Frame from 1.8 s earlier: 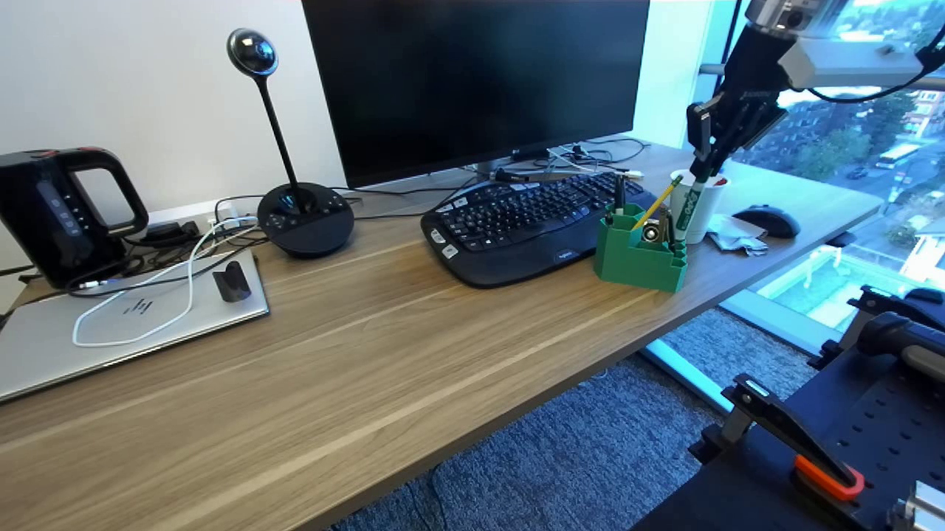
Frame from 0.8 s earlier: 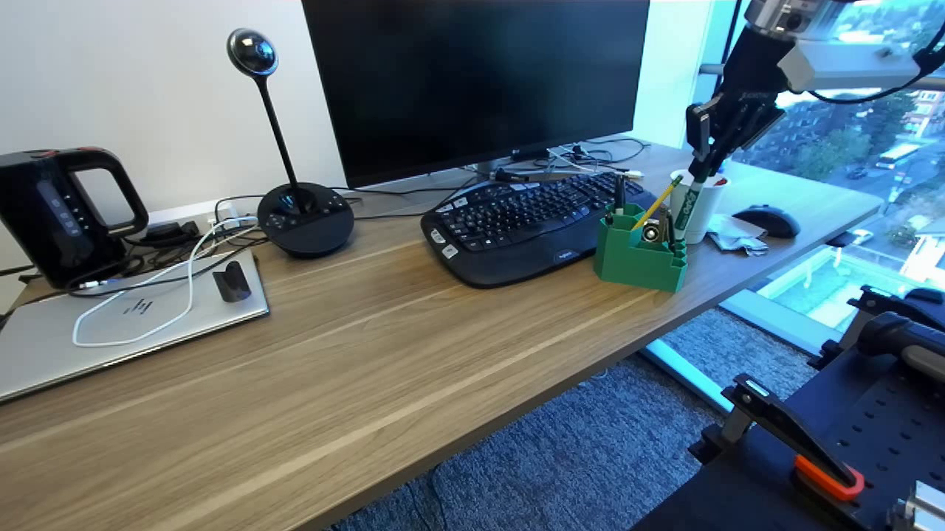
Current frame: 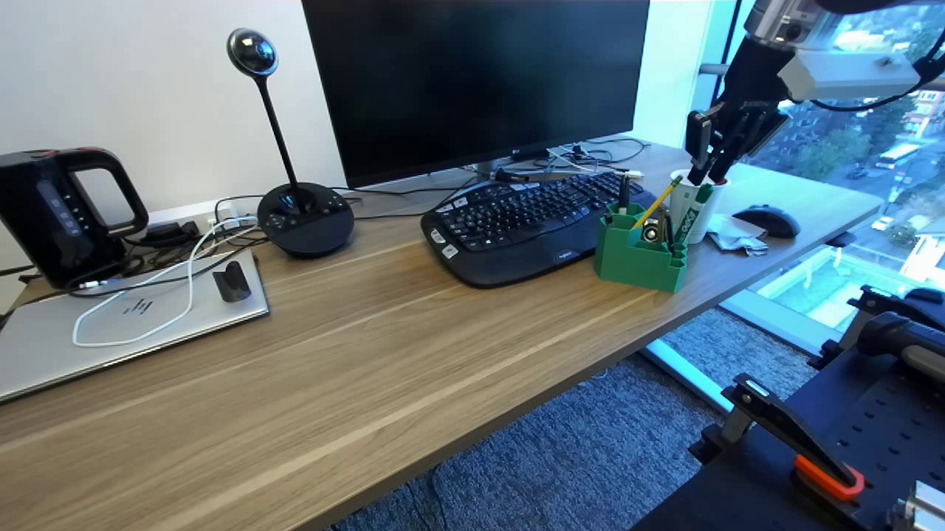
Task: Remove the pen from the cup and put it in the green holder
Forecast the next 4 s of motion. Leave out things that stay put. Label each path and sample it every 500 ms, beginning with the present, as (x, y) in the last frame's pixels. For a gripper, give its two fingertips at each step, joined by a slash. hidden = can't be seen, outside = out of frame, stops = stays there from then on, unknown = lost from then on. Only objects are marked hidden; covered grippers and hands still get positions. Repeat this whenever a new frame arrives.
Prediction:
gripper: (710, 180)/(693, 182) (728, 173)/(683, 179) (745, 152)/(693, 158) (799, 112)/(742, 124) (883, 83)/(820, 102) (919, 75)/(859, 95) stops

